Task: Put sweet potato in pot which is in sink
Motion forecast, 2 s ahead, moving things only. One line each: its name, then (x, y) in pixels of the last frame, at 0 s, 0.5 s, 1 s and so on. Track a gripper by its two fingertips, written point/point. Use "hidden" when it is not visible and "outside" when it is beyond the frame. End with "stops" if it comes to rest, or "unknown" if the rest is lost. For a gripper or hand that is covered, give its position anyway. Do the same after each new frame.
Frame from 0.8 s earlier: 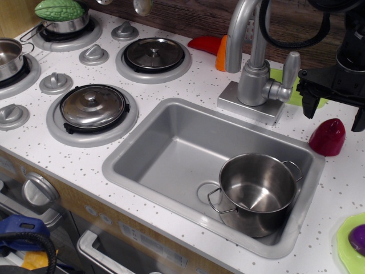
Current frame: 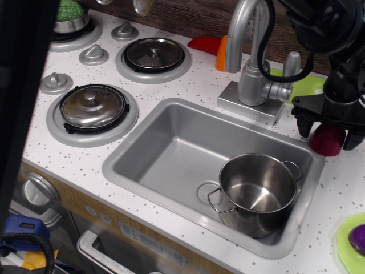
dark red toy sweet potato: (327, 138) (318, 136) (303, 132) (266, 170) (244, 192)
black robot gripper: (304, 136)/(348, 149) (295, 135)/(337, 151) (282, 131)/(321, 150) (249, 143)/(290, 162) (229, 150)/(271, 170)

